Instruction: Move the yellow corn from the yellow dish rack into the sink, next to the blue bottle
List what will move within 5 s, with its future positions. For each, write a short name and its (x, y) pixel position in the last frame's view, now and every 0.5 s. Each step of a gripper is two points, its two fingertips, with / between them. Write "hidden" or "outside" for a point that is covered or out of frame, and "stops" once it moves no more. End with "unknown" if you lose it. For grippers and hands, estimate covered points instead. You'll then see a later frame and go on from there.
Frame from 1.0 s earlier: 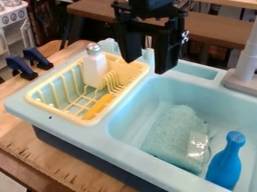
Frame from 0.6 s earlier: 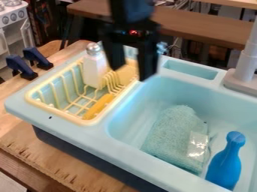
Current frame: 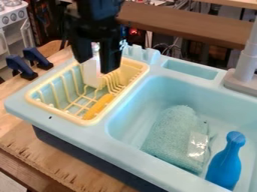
yellow corn: (99, 107) (99, 107) (99, 107) (99, 107) (99, 107) (91, 107) (87, 102) (111, 99) (151, 102) (186, 107) (201, 122)
black robot gripper: (86, 61)/(109, 71) (71, 86)/(92, 95) (66, 94)/(86, 102) (79, 97)/(97, 104) (86, 102)/(103, 110) (84, 109)/(100, 115) (83, 105)/(99, 113) (107, 100)/(126, 111) (146, 100)/(168, 114) (179, 104)/(203, 118) (188, 122)/(215, 127)

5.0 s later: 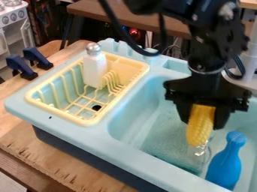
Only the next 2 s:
yellow corn: (201, 122) (222, 122) (226, 130) (230, 138) (232, 142)
black robot gripper: (188, 122)/(215, 127) (209, 123)/(237, 129) (213, 131)/(241, 137) (216, 139)/(246, 145) (218, 144)/(249, 150)

